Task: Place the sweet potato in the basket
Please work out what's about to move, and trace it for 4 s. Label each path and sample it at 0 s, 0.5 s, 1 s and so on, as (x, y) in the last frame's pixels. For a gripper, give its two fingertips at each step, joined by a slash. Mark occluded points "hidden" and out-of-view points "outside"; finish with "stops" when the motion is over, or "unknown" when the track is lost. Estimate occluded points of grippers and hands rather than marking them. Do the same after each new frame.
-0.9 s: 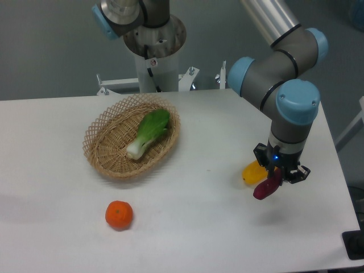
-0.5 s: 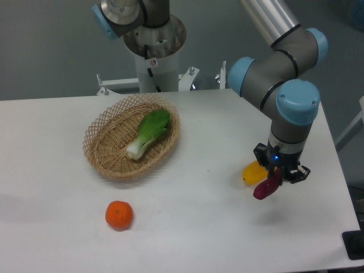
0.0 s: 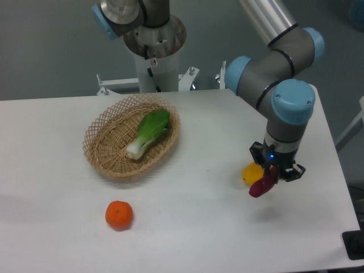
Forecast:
purple sweet potato: (264, 184) (231, 177) (170, 168) (135, 151) (128, 159) (124, 163) stops
gripper: (279, 180)/(268, 173) (246, 173)/(237, 167) (183, 168)/(177, 160) (142, 152)/(138, 143) (122, 149)/(118, 136) (115, 152)/(111, 126) (141, 157)/(132, 133) (198, 169)/(179, 147) (247, 176)/(224, 155)

